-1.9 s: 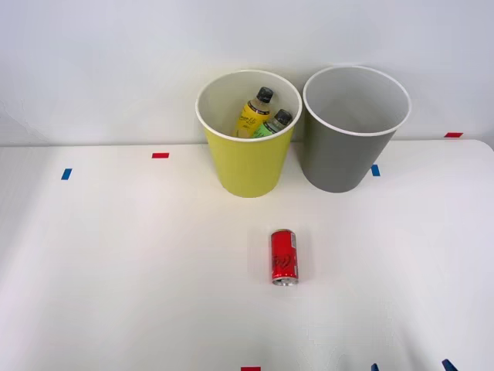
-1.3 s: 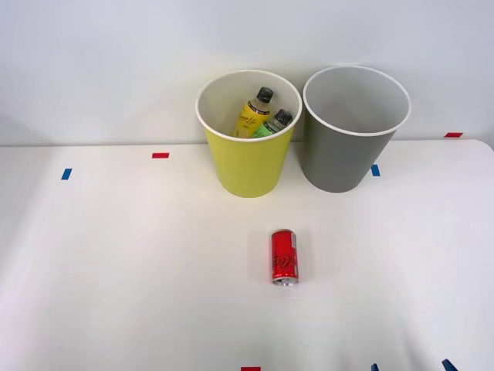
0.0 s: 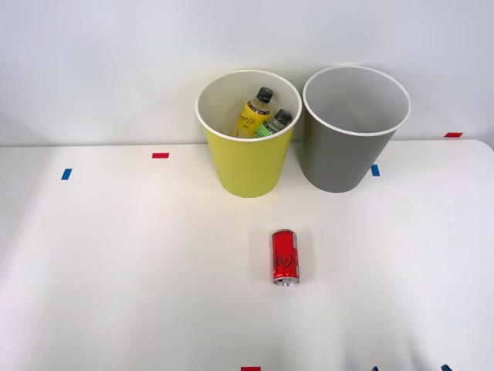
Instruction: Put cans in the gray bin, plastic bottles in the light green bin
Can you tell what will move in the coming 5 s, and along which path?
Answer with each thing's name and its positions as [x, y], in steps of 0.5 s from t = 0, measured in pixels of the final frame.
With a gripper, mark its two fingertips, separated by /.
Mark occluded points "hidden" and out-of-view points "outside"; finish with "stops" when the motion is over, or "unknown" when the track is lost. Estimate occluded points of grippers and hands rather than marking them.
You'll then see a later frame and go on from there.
robot's right gripper: outside/[442, 369] [374, 349]/[433, 344] [359, 322]/[412, 311] [348, 299]/[402, 294] [324, 285]/[377, 287] [307, 268]/[359, 270] [284, 258]/[333, 259] [272, 245]/[320, 244] [264, 244]/[311, 242] [264, 243]/[311, 245] [261, 244]/[307, 247]

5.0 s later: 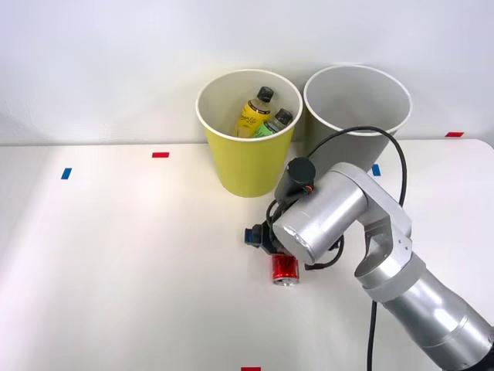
red soda can: [285, 257] [285, 257] [284, 257] [288, 248] [307, 229] [339, 221] [368, 207] [387, 149] [389, 95] [377, 66] [370, 68]
robot's right gripper: [261, 244]/[307, 247] [261, 243]/[307, 247] [277, 245]/[288, 246] [283, 237]/[284, 237] [298, 215]/[299, 215] [327, 206]/[328, 206] [357, 189]/[358, 189] [379, 118]/[380, 118] [382, 62]/[383, 62] [371, 41]/[372, 41] [367, 37]/[368, 37]

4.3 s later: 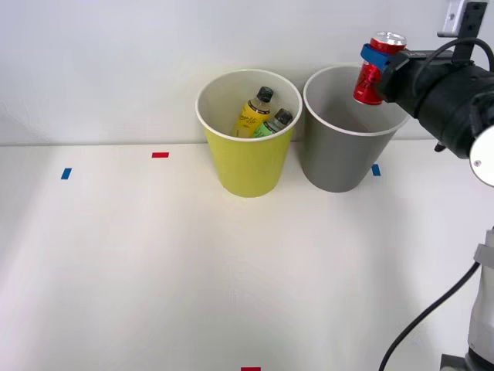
red soda can: [379, 69] [372, 62] [366, 86] [361, 114] [356, 141] hidden hidden hidden hidden hidden hidden
robot's right gripper: [375, 45]/[376, 45] [369, 39]/[370, 39] [365, 35]/[366, 35] [354, 38]/[367, 37] [333, 37]/[383, 33] [342, 29]/[393, 29] [360, 59]/[415, 61] [383, 118]/[439, 119] [407, 182]/[467, 185] [416, 222]/[477, 225] [415, 239]/[477, 239]

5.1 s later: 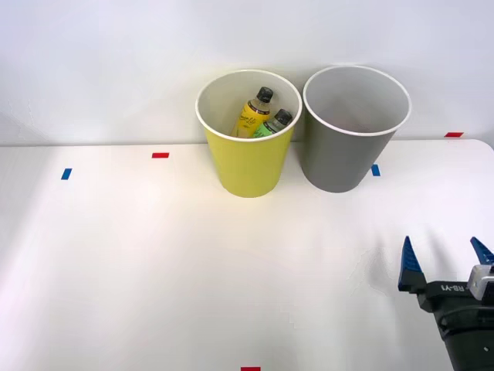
robot's right gripper: [411, 240]/[472, 241] [393, 249]/[449, 251] [386, 276]/[442, 274] [378, 303]/[433, 295] [370, 326]/[430, 318] [373, 338]/[435, 334] [370, 349]/[432, 347] stops

